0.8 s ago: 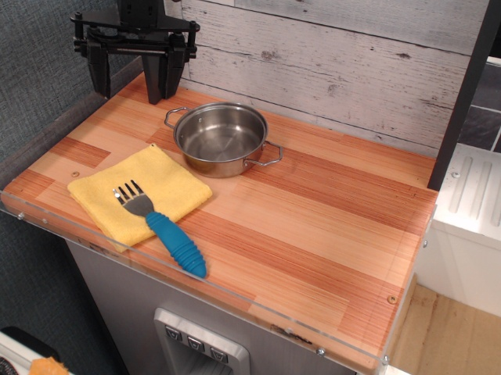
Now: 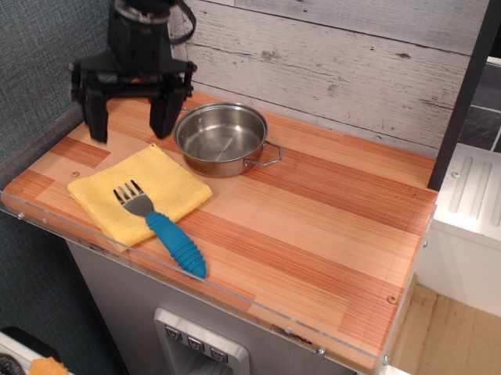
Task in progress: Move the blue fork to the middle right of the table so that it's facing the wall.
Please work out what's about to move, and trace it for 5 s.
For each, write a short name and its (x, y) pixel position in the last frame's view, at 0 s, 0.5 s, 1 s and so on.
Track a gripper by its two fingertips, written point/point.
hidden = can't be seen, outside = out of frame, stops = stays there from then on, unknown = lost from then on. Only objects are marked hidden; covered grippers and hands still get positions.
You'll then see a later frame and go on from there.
fork with blue handle: (164, 230) (164, 230) (164, 230) (164, 230) (164, 230) (167, 209) (234, 197) (301, 184) (345, 190) (361, 197) (361, 201)
black robot gripper: (100, 141)/(160, 138) (115, 213)/(170, 193) (135, 242)/(187, 217) (151, 255)/(198, 228) (161, 255)/(190, 238) (164, 233)/(193, 219) (224, 216)/(256, 209) (285, 199)/(319, 200) (327, 204)/(363, 208) (338, 206)/(381, 210) (330, 201)/(386, 205)

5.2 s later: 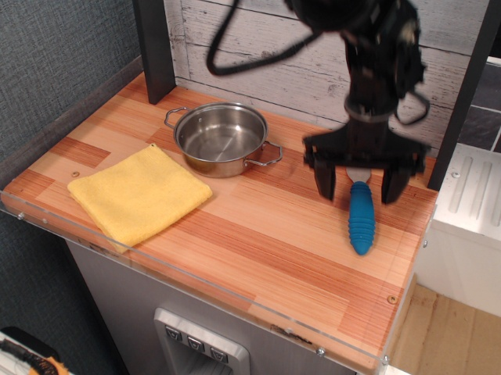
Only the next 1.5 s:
black robot gripper: (327, 199)/(387, 203) (286, 161)/(352, 170) (200, 134)/(268, 154) (100, 126)/(172, 143)

